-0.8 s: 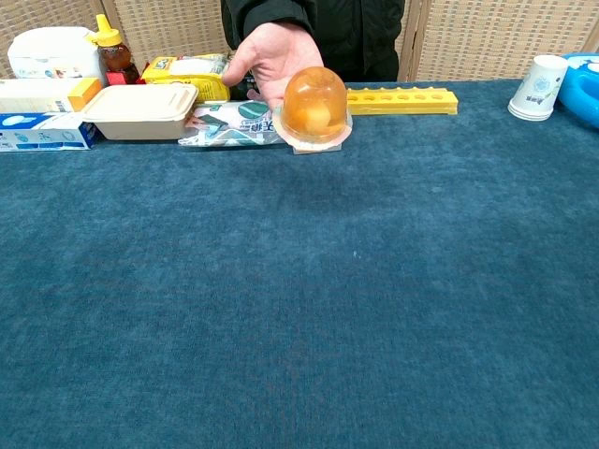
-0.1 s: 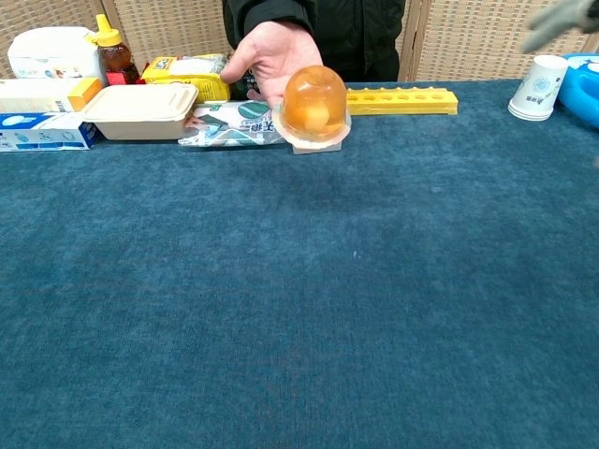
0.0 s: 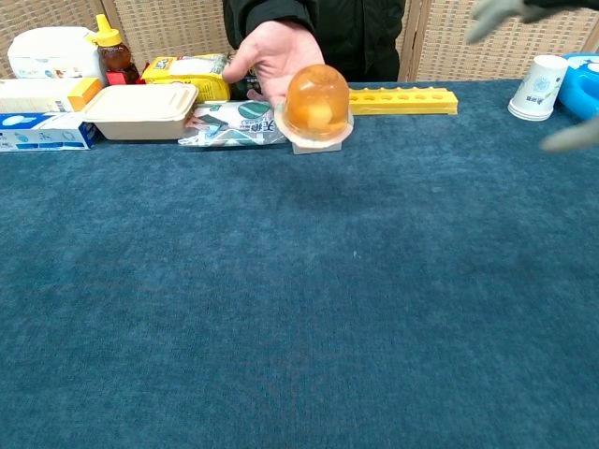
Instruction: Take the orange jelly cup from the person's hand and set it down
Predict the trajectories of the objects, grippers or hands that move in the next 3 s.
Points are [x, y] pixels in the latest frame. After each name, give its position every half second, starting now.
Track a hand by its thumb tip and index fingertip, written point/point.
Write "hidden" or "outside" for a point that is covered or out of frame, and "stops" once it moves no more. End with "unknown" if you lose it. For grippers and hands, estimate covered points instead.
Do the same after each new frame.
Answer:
orange jelly cup: [315, 106] [320, 103] [324, 103] [331, 80] [405, 94] [449, 171] [437, 206]
human hand: [227, 79]/[290, 123] [232, 77]/[295, 120] [234, 74]/[299, 118] [229, 66]/[301, 108] [217, 60]/[291, 109] [201, 65]/[272, 118] [197, 75]/[265, 125]
five-fingered robot hand: [543, 146]/[470, 39] [377, 113]/[319, 33] [348, 118]/[314, 62] [342, 97]/[315, 49] [418, 110]/[391, 64] [463, 184]/[436, 144] [504, 192]/[455, 110]

